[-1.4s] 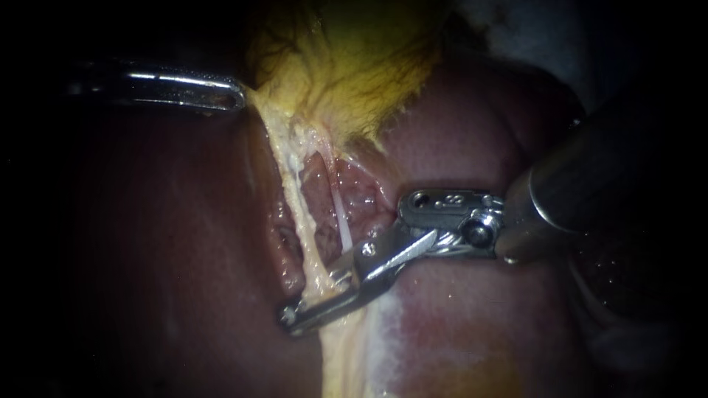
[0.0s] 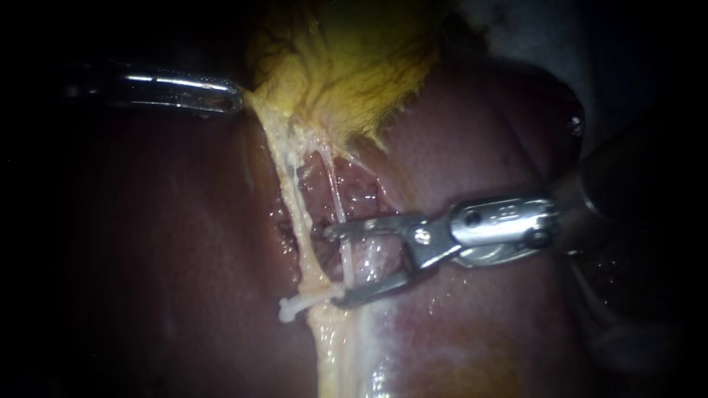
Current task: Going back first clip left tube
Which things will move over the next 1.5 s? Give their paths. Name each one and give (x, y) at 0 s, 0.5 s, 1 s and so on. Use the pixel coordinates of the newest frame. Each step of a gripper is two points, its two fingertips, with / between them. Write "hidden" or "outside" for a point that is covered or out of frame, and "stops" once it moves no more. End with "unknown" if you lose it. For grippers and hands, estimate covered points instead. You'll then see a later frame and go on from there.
yellow gallbladder: (341, 64) (340, 64) (347, 64) (357, 60)
left gripper: (243, 95)/(241, 106) (242, 95)/(240, 106) (260, 101)/(258, 112) (293, 112)/(290, 123)
right gripper: (321, 233)/(335, 304) (421, 196)/(428, 273) (444, 179)/(450, 260) (443, 181)/(449, 261)

